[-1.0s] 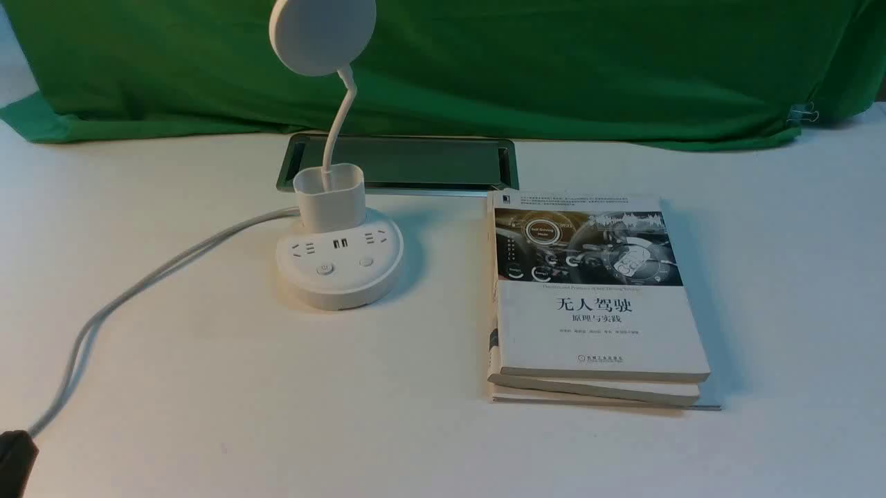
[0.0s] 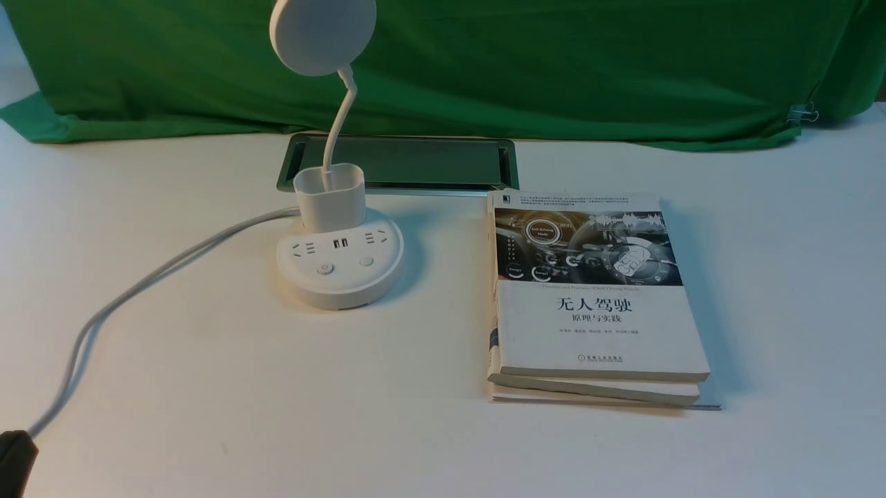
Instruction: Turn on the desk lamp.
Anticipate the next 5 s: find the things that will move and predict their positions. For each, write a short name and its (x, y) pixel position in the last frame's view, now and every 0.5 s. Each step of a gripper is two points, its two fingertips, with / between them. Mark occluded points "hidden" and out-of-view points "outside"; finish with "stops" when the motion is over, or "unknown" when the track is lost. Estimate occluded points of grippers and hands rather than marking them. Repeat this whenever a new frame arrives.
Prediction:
robot's left gripper: (21, 431)/(21, 431) outside outside (120, 270)/(120, 270) (350, 230)/(350, 230) (374, 237)/(374, 237) (374, 246)/(374, 246) (378, 241)/(378, 241) (384, 225)/(384, 225) (385, 235)/(385, 235) (378, 231)/(378, 231)

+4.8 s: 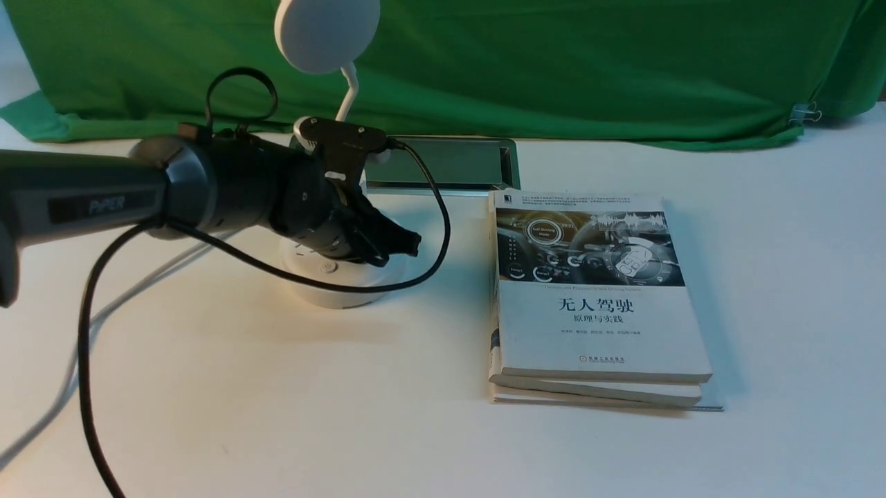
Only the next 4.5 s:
robot's left gripper: (381, 231)/(381, 231) (380, 237)/(380, 237) (385, 242)/(385, 242) (371, 252)/(371, 252) (333, 225)/(333, 225) (117, 318)/(117, 318) outside outside (41, 436)/(41, 436) (40, 433)/(40, 433)

